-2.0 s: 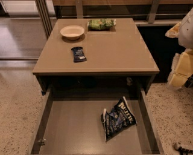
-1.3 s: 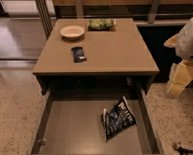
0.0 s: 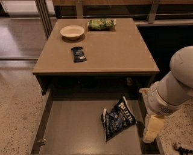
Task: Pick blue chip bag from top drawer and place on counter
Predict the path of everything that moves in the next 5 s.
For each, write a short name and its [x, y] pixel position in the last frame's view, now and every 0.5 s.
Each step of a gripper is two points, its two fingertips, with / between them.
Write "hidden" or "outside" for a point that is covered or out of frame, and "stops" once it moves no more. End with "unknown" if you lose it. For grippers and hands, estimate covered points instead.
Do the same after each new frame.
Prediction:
blue chip bag: [118, 119] [118, 119] [118, 119] [118, 119] [118, 119] [118, 119] [118, 119] [118, 119] [117, 121] [115, 125] [113, 126]
robot gripper: [140, 91]/[146, 141] [138, 91]/[144, 141] [131, 94]/[138, 141] [125, 97]/[130, 142] [122, 99]/[126, 143] [121, 102]/[124, 144] [119, 105]/[122, 145] [120, 105]/[123, 145] [119, 108]/[122, 142] [119, 115]/[121, 135] [120, 117]/[121, 130]

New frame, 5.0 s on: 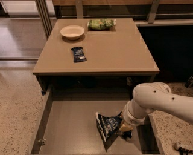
blue chip bag: [113, 126] [112, 126] [111, 124] [109, 119] [106, 112] [103, 104] [98, 92] [94, 72] [94, 58] [101, 51] [105, 48]
robot gripper: [120, 117]/[121, 130] [120, 118]/[121, 130] [120, 115]/[121, 126] [119, 109]/[120, 121] [116, 102]/[118, 113] [113, 93]/[115, 104] [108, 80]/[111, 91] [105, 61]/[108, 72] [105, 48]/[107, 59] [111, 42]/[112, 53] [114, 40]/[115, 50]

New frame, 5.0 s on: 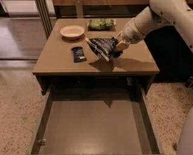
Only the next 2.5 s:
blue chip bag: [105, 48] [104, 49] [104, 50] [103, 51] [102, 52] [101, 53]
robot gripper: [114, 40]/[115, 50] [114, 42]/[114, 53] [113, 45]/[112, 55] [112, 46]/[112, 58] [113, 42]/[113, 63] [113, 39]/[114, 67]

